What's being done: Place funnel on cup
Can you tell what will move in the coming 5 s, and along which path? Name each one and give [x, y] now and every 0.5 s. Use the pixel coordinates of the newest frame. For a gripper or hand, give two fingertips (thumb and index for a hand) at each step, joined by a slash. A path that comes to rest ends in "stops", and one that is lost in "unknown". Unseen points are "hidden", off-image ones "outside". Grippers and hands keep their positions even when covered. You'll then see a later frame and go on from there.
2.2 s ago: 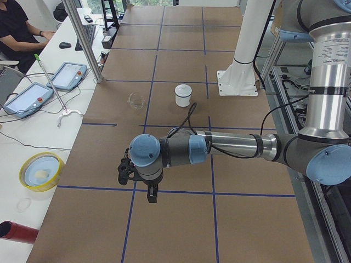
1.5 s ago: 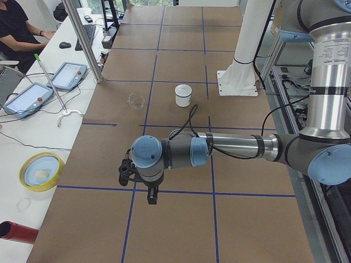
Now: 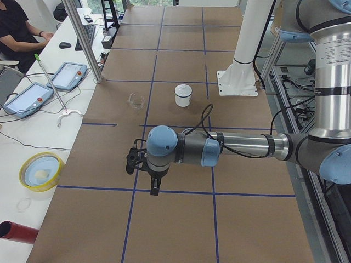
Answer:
white round lid: [183, 90] [183, 90] [183, 90] [183, 90] [183, 90] [183, 90] [183, 90] [182, 85] [181, 82] [189, 96] [196, 109]
robot's left gripper: [154, 189]/[157, 168] [155, 151]/[154, 133] [158, 106]/[154, 92] [173, 89]/[167, 79] [182, 89]/[176, 81] [185, 90]/[180, 83] [185, 91]/[180, 84] [184, 88]/[181, 85] [182, 78]/[179, 75] [192, 89]/[189, 85] [199, 109]/[196, 105]

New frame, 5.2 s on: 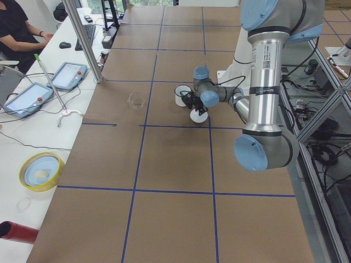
hand on the left: [52, 35]/[53, 38] [49, 29]/[51, 33] [46, 23]/[49, 28] [61, 25]/[65, 27] [76, 27]/[82, 26] [54, 23]/[59, 26] [43, 23]/[48, 28] [46, 26]/[49, 31] [48, 29]/[51, 34] stops
hand on the right: [50, 33]/[54, 34] [49, 37]/[52, 37] [47, 40]/[51, 39] [46, 42]/[49, 41] [45, 43]/[48, 42] [46, 41]/[49, 40] [48, 36]/[50, 37] stops
robot's left gripper: [200, 115]/[197, 111] [201, 118]/[198, 114] [201, 117]/[196, 111] [186, 107]/[178, 96] [162, 98]/[153, 87] [144, 98]/[134, 88] [139, 100]/[129, 89] [135, 100]/[127, 89] [135, 100]/[127, 90] [132, 99]/[126, 91] [130, 97]/[128, 94]

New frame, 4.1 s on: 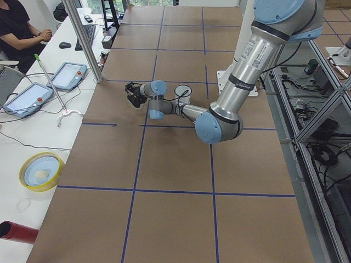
clear funnel: [137, 100] [135, 98] [133, 95] [133, 92] [143, 81] [154, 78] [166, 79] [177, 80] [183, 83] [184, 87] [184, 87]
hand on the left: [48, 30]/[52, 34] [48, 30]/[52, 34] [48, 30]/[52, 34] [48, 30]/[52, 34] [48, 31]/[52, 35] [48, 33]/[51, 36] [49, 36]/[51, 39] [49, 38]/[51, 41] stops
robot's left gripper: [134, 100]/[126, 90] [132, 99]/[126, 92] [130, 96]/[128, 94] [127, 85]/[126, 85] [135, 74]/[135, 74] [150, 70]/[150, 70] [166, 75]/[165, 75] [174, 77]/[173, 77] [177, 81]/[176, 81] [177, 84]/[177, 83] [178, 86]/[178, 86]

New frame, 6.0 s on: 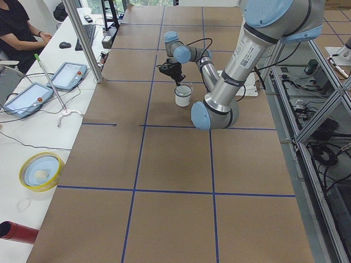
robot's left gripper: [179, 86]/[178, 86] [179, 86]/[178, 86] [182, 87]/[175, 83] [172, 87]/[165, 80] [148, 101]/[147, 90] [137, 151]/[142, 134] [155, 198]/[160, 177] [157, 202]/[163, 181] [152, 195]/[156, 174] [154, 194]/[157, 173] [160, 194]/[162, 173]

